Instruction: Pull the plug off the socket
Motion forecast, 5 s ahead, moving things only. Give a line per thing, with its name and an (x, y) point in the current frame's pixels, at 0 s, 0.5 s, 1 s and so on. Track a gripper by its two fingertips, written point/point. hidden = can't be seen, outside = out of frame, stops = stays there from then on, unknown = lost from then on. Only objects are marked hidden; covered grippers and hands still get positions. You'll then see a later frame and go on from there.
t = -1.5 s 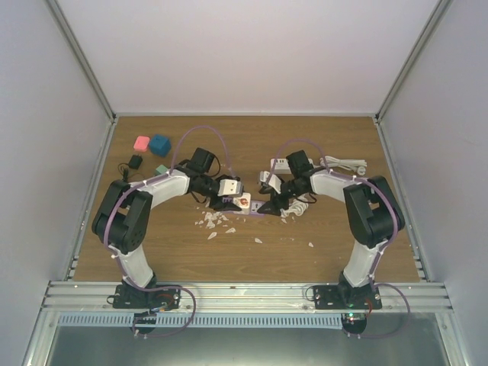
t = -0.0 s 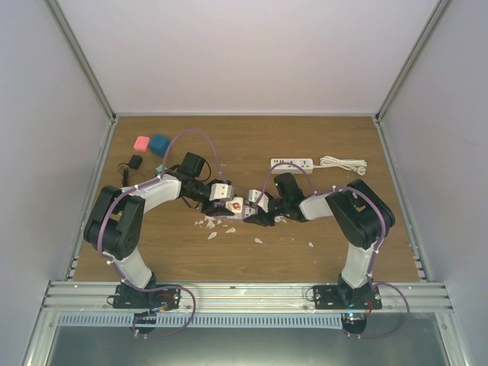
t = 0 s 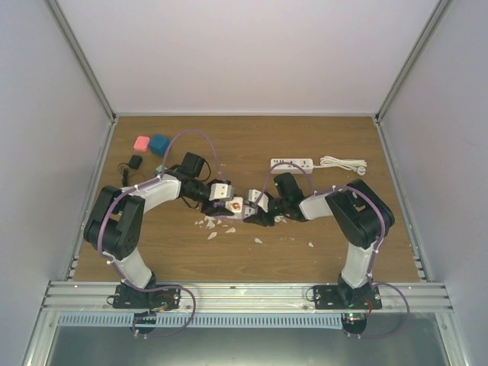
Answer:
white cube plug adapter: (234, 207) (232, 206) (231, 205) (229, 205) (228, 204) (227, 203) (227, 203) (225, 201) (223, 201) (213, 193) (183, 179)
purple power strip: (236, 213) (234, 212) (231, 211) (230, 210) (230, 210) (229, 208) stops
robot's left gripper: (235, 198)/(233, 214) (233, 199)/(231, 215) (232, 197)/(230, 213) (231, 197)/(229, 214) (230, 196)/(228, 213) (229, 196)/(228, 212) (229, 196)/(227, 212) (226, 193)/(225, 209) (224, 195)/(223, 212) (214, 185)/(215, 201) (182, 163)/(187, 178)
robot's right gripper: (245, 219)/(246, 207) (241, 218)/(242, 206) (240, 217)/(241, 205) (239, 217)/(240, 205) (239, 216)/(240, 204) (238, 216)/(239, 204) (238, 215)/(238, 203) (237, 215)/(237, 203) (237, 213)/(238, 202) (237, 215)/(239, 200) (238, 215)/(241, 196)

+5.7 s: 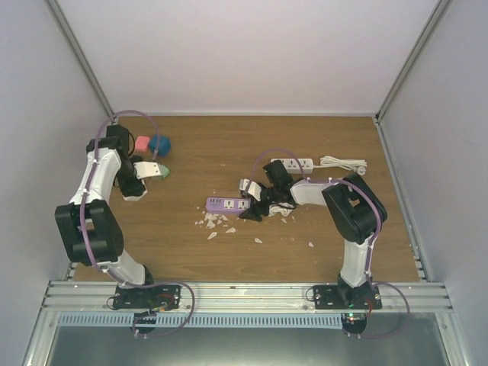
white cube plug adapter: (135, 191) (135, 197) (135, 203) stops
purple power strip: (230, 205) (230, 205) (230, 205) (230, 205) (230, 205) (234, 204) (254, 200) (287, 193) (308, 188) stops
robot's left gripper: (135, 180)/(139, 195) (130, 194)/(133, 208) (132, 194)/(136, 213) (136, 175)/(142, 198) (145, 156)/(155, 179) (175, 145)/(183, 171) (186, 143)/(193, 169) (193, 141)/(200, 166) (194, 139)/(202, 164) (196, 139)/(205, 164) (194, 134)/(206, 157)
robot's right gripper: (240, 217)/(243, 197) (240, 214)/(242, 194) (240, 212)/(243, 193) (259, 209)/(257, 190) (276, 215)/(272, 201) (280, 209)/(280, 202) (302, 205)/(302, 198) (337, 201)/(337, 194) (354, 197)/(354, 189) (359, 198)/(358, 181) (357, 187)/(359, 166)

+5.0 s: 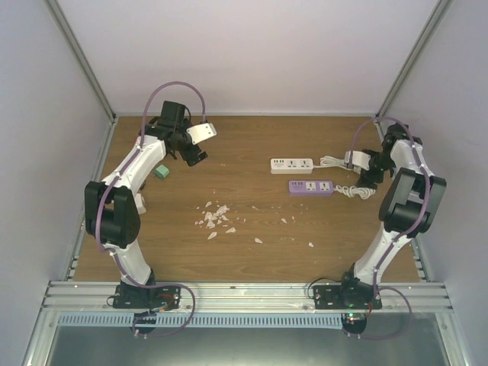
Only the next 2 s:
robot's left gripper: (194, 133)/(206, 156) (179, 112)/(197, 133) (169, 101)/(190, 116) (178, 144)/(198, 153) (183, 153)/(203, 160)
robot's right gripper: (357, 186)/(359, 165) (338, 166)/(344, 141) (300, 137)/(312, 112) (286, 161)/(299, 143) (286, 170)/(299, 152)

